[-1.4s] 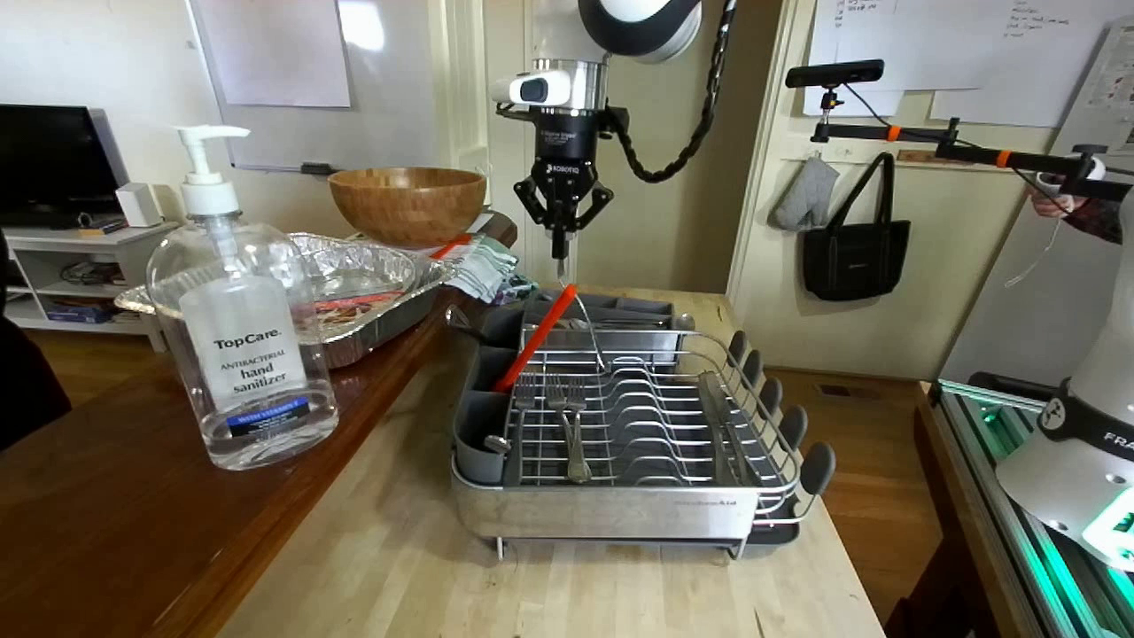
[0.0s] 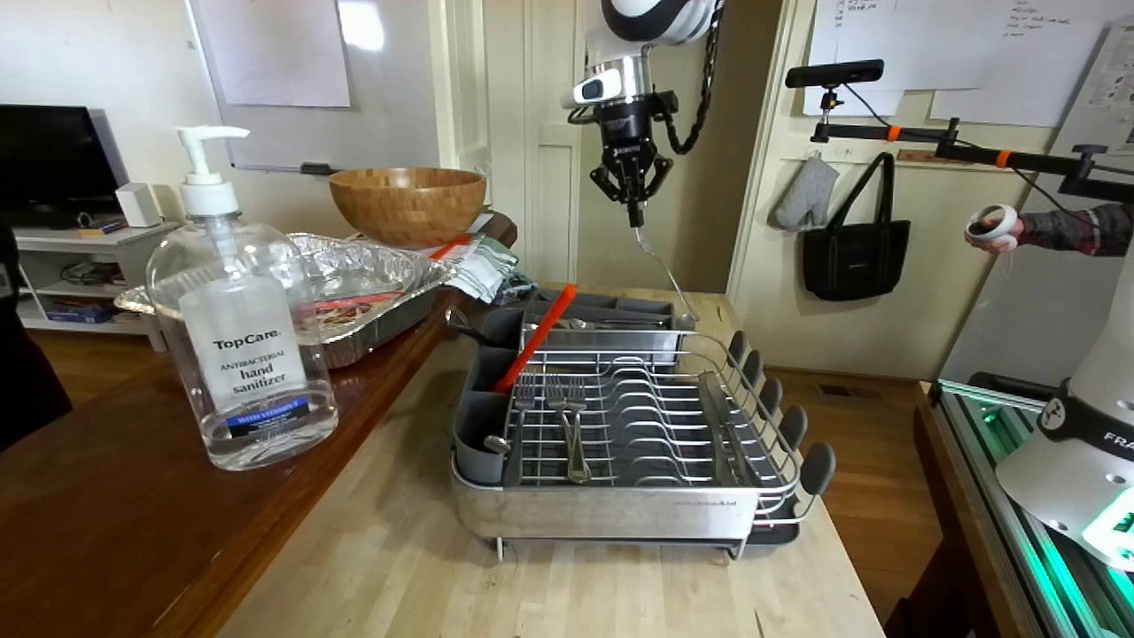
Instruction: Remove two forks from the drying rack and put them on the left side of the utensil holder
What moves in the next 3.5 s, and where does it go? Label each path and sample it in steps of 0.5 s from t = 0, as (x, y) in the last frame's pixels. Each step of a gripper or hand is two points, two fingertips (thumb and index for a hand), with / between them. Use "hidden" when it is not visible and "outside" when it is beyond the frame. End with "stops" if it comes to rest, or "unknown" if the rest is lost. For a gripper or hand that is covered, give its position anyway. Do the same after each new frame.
silver fork: (666, 271) (653, 283) (640, 295) (622, 306) (608, 315) (604, 320) stops
human hand: (983, 216)/(966, 232) (999, 239)/(980, 254) (1015, 261)/(994, 276) (1027, 281)/(1004, 295) (1035, 303)/(1012, 315) (1040, 310)/(1015, 319) (1047, 285)/(1022, 296) outside
gripper: (638, 226)/(639, 226) (637, 243)/(638, 243) (620, 255)/(622, 255) (598, 277)/(600, 277) (587, 294)/(589, 293) (587, 303)/(589, 302) (576, 304)/(594, 299) (537, 271)/(579, 264)

